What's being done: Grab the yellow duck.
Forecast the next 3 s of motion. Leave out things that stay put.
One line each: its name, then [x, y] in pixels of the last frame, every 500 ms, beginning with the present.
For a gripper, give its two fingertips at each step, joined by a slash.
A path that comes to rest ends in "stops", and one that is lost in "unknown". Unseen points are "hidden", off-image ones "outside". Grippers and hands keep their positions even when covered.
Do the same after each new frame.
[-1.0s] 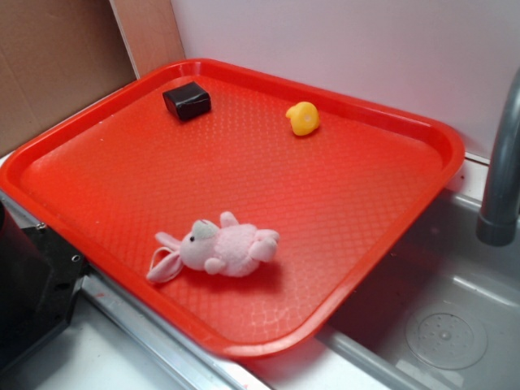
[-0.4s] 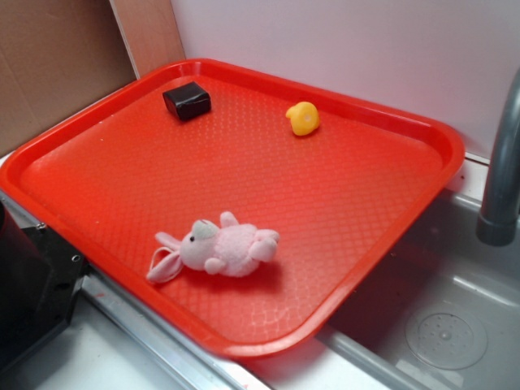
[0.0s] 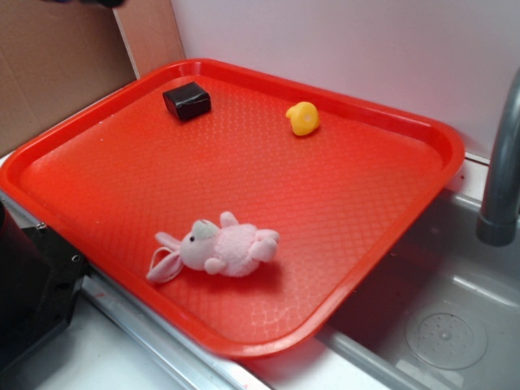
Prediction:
yellow rubber duck: [303, 119] [303, 119] [303, 119] [303, 119] [303, 118] [292, 108] [265, 77]
robot's right gripper: [81, 2]/[122, 5] [180, 45]/[228, 53] [253, 83]/[303, 96] [281, 110]/[328, 127] [291, 124]/[329, 140] [283, 123]/[307, 134] [220, 67]/[245, 77]

